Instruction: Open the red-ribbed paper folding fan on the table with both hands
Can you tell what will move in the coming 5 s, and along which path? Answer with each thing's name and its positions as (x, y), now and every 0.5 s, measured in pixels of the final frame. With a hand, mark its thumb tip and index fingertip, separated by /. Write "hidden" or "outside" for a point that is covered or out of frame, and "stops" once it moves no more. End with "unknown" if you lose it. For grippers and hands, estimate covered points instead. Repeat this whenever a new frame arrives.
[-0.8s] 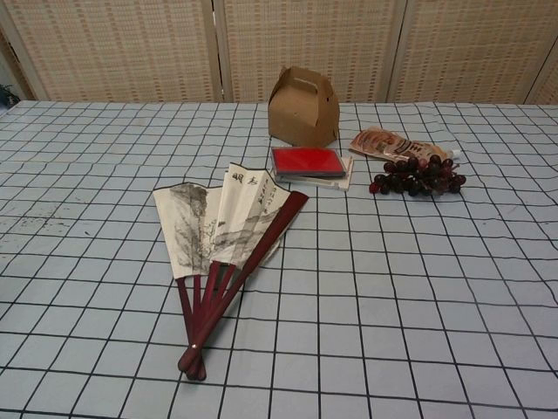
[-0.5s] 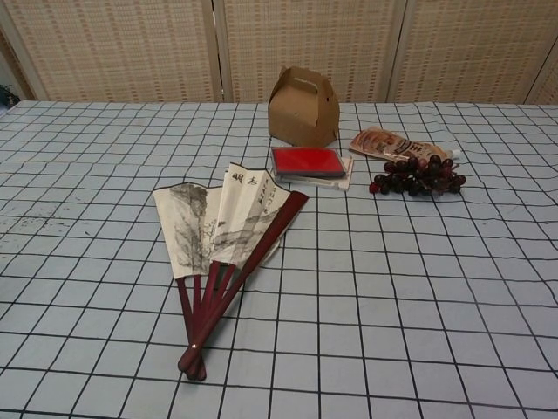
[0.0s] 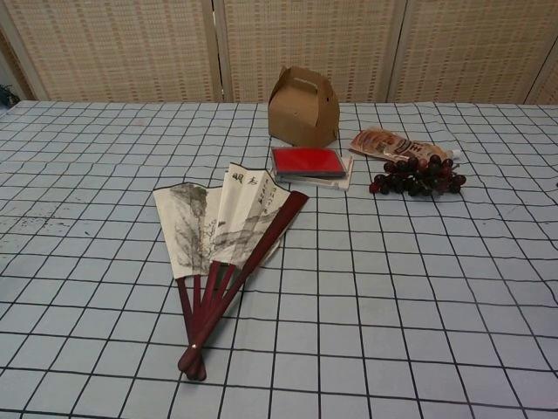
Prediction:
red-ribbed paper folding fan: (223, 248) (223, 248) (223, 248) (223, 248) (222, 252) (205, 257) (157, 209) (136, 169) (135, 161) (140, 149) (154, 128)
left robot hand: outside outside outside outside outside outside outside (45, 261)/(55, 221) (67, 212)/(48, 190) (61, 180)/(42, 169) (24, 149)/(21, 124)
right robot hand: outside (391, 260)/(344, 196) (310, 258)/(278, 215) (273, 269)/(249, 236) (264, 273)/(255, 255) (244, 264)/(241, 248) (210, 193)/(215, 180) (188, 147)/(199, 132) (175, 134)/(187, 117) (175, 119)/(188, 100) (198, 96)/(209, 76)

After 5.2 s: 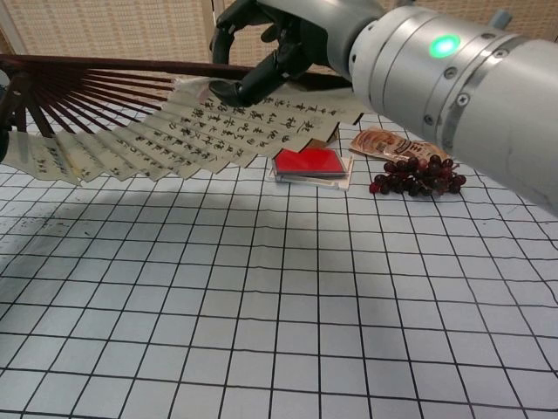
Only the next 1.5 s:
red-ribbed paper folding fan: (161, 118) (186, 159) (216, 219) (272, 265)
left robot hand: (4, 134)/(9, 98) (18, 174)/(36, 143) (36, 226)/(45, 156) (5, 227)/(17, 158)
right robot hand: (210, 86)/(220, 65) (245, 143)/(251, 123) (315, 229)/(316, 211) (424, 312)/(418, 296)

